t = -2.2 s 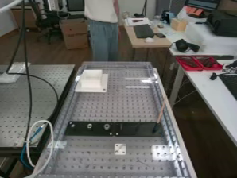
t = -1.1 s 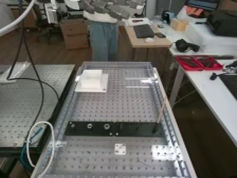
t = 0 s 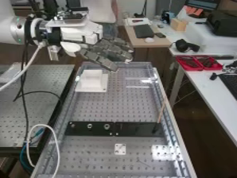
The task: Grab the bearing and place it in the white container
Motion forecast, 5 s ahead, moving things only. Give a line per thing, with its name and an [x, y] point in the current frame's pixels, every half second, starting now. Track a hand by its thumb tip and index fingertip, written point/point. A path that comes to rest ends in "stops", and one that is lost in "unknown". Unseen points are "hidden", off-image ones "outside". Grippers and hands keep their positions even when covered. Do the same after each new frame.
five-fingered robot hand: [113, 50]/[130, 47] [106, 78]/[123, 79] [104, 102]/[119, 100] [103, 113]/[117, 111] [102, 116]/[115, 114] [103, 118]/[116, 115] [104, 120]/[116, 117] [104, 121]/[115, 119] [103, 122]/[114, 121] [102, 123]/[113, 123] [103, 124]/[113, 124]
human hand, in black glove on the left: outside [111, 5]/[113, 8] [111, 11]/[114, 15] [111, 16]/[114, 20] [111, 18]/[115, 22] [112, 20]/[115, 24] [112, 22]/[115, 25] [111, 24]/[115, 27] [111, 25]/[115, 28] [111, 27]/[114, 30] [111, 27]/[114, 30]

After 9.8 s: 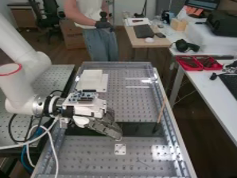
large metal bearing: hidden hidden hidden hidden hidden hidden [110, 77] [107, 59] [93, 49] [84, 49] [85, 59]
five-fingered robot hand: [104, 126]/[111, 125] [104, 126]/[110, 125] [104, 126]/[110, 125] [104, 126]/[110, 125] [105, 124]/[111, 123] [107, 112]/[113, 111] [107, 83]/[113, 82] [104, 60]/[110, 59] [90, 50]/[96, 49] [81, 50]/[87, 49] [83, 59]/[88, 58]
human hand, in black glove on the left: [110, 28]/[113, 31] [111, 28]/[113, 31] [111, 28]/[113, 30] [111, 28]/[113, 30] [112, 24]/[114, 27] [113, 20]/[115, 22] outside outside outside [96, 2]/[98, 3] [98, 8]/[101, 10]
human hand, bare on the right: outside outside outside outside outside outside [117, 35]/[119, 39] [116, 34]/[118, 38] [109, 33]/[111, 37] [105, 33]/[106, 36] [103, 32]/[104, 36]

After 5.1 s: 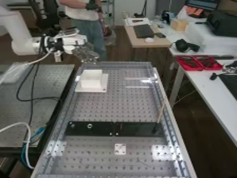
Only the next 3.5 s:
large metal bearing: [86, 61] [93, 72] [94, 77] stops
five-fingered robot hand: [84, 61]/[89, 61] [90, 71]/[96, 71] [90, 70]/[100, 69] [96, 57]/[109, 55] [103, 41]/[119, 38] [111, 29]/[130, 25] [118, 31]/[138, 25] [122, 31]/[144, 26]
human hand, bare on the right: [103, 32]/[104, 36] [104, 32]/[105, 36] [105, 32]/[106, 36] [115, 32]/[118, 35] [126, 32]/[132, 33] [136, 33]/[143, 31] outside outside

